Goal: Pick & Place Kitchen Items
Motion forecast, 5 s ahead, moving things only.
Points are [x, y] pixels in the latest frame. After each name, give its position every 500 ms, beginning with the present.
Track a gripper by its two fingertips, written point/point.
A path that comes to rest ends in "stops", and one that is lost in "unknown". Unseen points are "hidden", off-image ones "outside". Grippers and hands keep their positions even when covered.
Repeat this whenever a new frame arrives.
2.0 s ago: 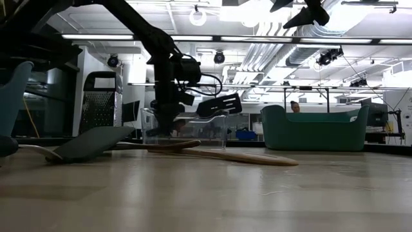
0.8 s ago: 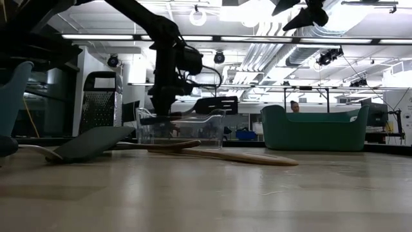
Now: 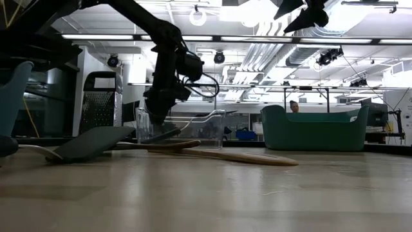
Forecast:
dark wooden spatula: [153, 146] [153, 146] [153, 146] [153, 146] [153, 146] [153, 146] [153, 146] [153, 146] [154, 147] [154, 147] [159, 130]
robot's left gripper: [152, 123]/[158, 125] [162, 98]/[167, 99] [163, 84]/[165, 84] [149, 99]/[149, 99] [150, 119]/[146, 117] [156, 137]/[152, 137] [148, 149]/[143, 152] [145, 155]/[143, 156] [145, 155]/[144, 156] [145, 153]/[144, 154] [148, 149]/[147, 149]

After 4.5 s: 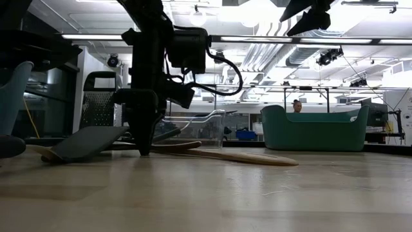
dark wooden spatula: [154, 147] [159, 130] [165, 113] [170, 96] [190, 51] [201, 11] [196, 3] hidden hidden hidden hidden
robot's left gripper: [145, 153]/[144, 154] [148, 149]/[147, 149] [160, 135]/[159, 135] [173, 101]/[173, 101] [198, 57]/[198, 55] [219, 10]/[218, 7] outside outside outside outside [2, 1]/outside

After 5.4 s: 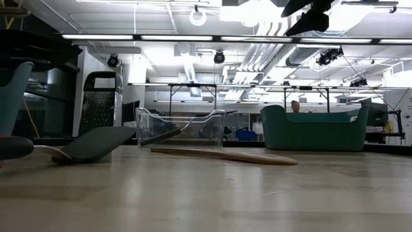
robot's left gripper: outside outside outside outside outside outside [89, 3]/outside [107, 85]/[131, 78] [74, 120]/[97, 124] [46, 133]/[67, 142] [37, 131]/[55, 141]
robot's right gripper: [282, 18]/[287, 35] [282, 18]/[287, 35] [281, 18]/[287, 35] [283, 20]/[289, 37] [285, 21]/[291, 39] [286, 22]/[293, 40] [289, 25]/[298, 43] [293, 25]/[299, 44] stops

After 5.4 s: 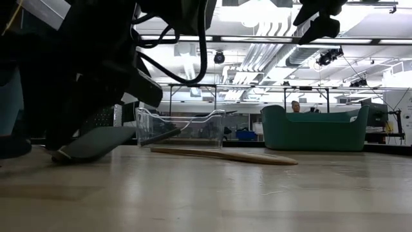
gray solid spatula: [67, 146] [67, 146] [67, 146] [67, 146] [67, 146] [69, 145] [67, 142] [61, 139] [66, 137] [75, 102] [86, 63]
robot's left gripper: [34, 133]/[51, 144] [37, 135]/[54, 146] [45, 138]/[62, 149] [32, 132]/[62, 150] [21, 159]/[46, 175] [21, 169]/[32, 176] [24, 171]/[32, 175] [23, 166]/[26, 168] [36, 163]/[36, 163] [87, 124]/[87, 124] [144, 85]/[144, 85]

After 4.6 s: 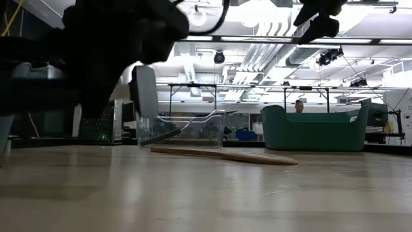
gray solid spatula: [77, 93] [108, 60] [217, 43] [238, 38] [225, 51] [208, 66] [199, 74] [187, 86] [184, 100] [183, 105] [182, 112]
robot's left gripper: [94, 116]/[94, 116] [161, 79]/[161, 79] [228, 53]/[228, 53] [252, 38]/[252, 38] [229, 55]/[229, 55] [212, 67]/[212, 67] [199, 83]/[199, 83] [187, 95]/[187, 95] [185, 111]/[185, 111] [182, 114]/[182, 114] [182, 120]/[182, 120]
robot's right gripper: [295, 26]/[299, 44] [296, 24]/[298, 42] [301, 5]/[297, 32] outside/[295, 20] outside/[290, 26] [289, 14]/[291, 35] [286, 21]/[292, 39] [286, 22]/[293, 40] [285, 23]/[294, 41] stops

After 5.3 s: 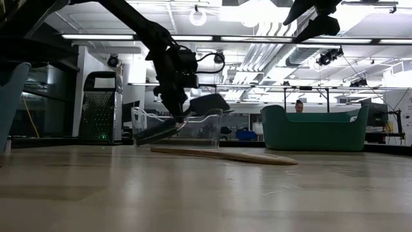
robot's left gripper: [181, 122]/[180, 122] [179, 121]/[176, 123] [181, 110]/[178, 112] [181, 96]/[178, 97] [195, 88]/[188, 88] [203, 88]/[194, 87] [194, 108]/[179, 106] [194, 131]/[175, 133] [204, 139]/[185, 143] [201, 153]/[183, 156] [189, 160]/[177, 161]

